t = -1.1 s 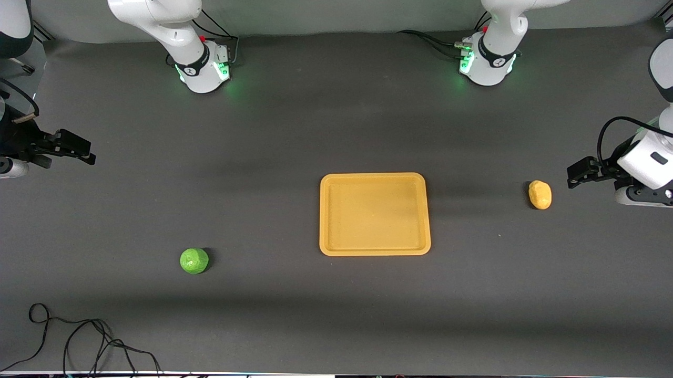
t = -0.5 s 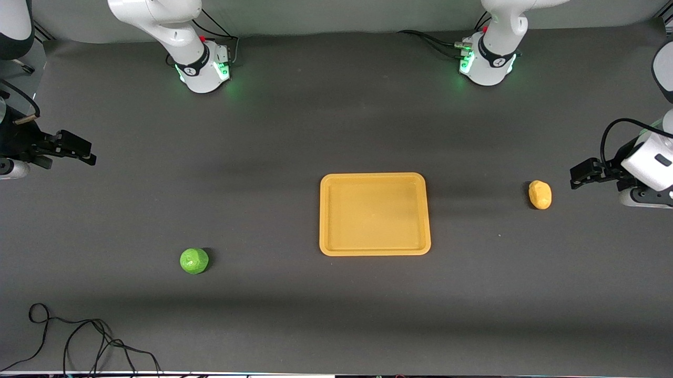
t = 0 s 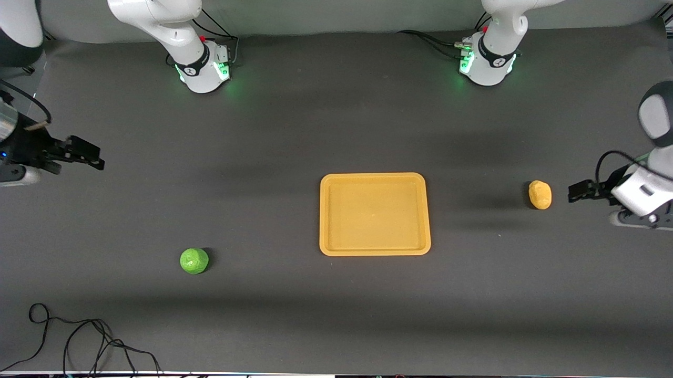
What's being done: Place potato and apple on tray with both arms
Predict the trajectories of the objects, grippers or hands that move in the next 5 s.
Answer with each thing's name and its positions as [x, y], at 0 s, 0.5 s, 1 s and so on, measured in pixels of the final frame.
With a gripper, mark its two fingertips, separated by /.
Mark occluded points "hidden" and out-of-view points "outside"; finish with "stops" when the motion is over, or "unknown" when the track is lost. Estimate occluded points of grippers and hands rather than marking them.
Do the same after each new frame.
green apple: [193, 260] [193, 260] [193, 260] [193, 260] [193, 260] [193, 260] [190, 258] [158, 234] [135, 196] [205, 186] hidden
yellow potato: [539, 194] [539, 194] [540, 195] [529, 201] [466, 211] [416, 205] [410, 205] stops
robot's left gripper: [572, 199]/[609, 201] [536, 208]/[565, 212] [535, 190]/[558, 195] [531, 200]/[547, 202] [450, 206]/[467, 205] [403, 205]/[420, 204] [403, 206]/[423, 205] [427, 229]/[458, 225] [529, 206]/[571, 205] [575, 189]/[619, 196] [580, 189]/[624, 198]
robot's right gripper: [61, 170]/[101, 166] [91, 209]/[131, 204] [114, 244]/[152, 240] [152, 266]/[184, 262] [176, 262]/[204, 260] [181, 264]/[208, 262] [181, 262]/[200, 261] [137, 242]/[160, 240] [126, 201]/[152, 199] [249, 184]/[274, 185] [346, 171]/[369, 174]

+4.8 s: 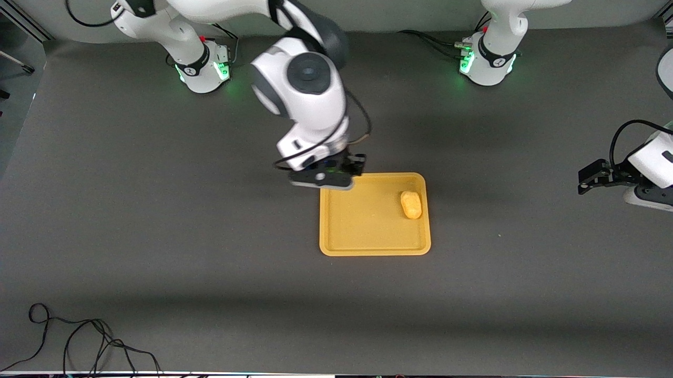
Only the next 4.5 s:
green apple: hidden [374, 180] [372, 196] [369, 206] stops
robot's right gripper: [325, 176]/[349, 179] [364, 178]/[384, 180] [363, 203]/[381, 204] [357, 210]/[381, 212] [349, 198]/[382, 201] [287, 169]/[326, 176] [150, 163]/[191, 166] [52, 166]/[95, 167] [43, 167]/[85, 167] [48, 167]/[89, 167]

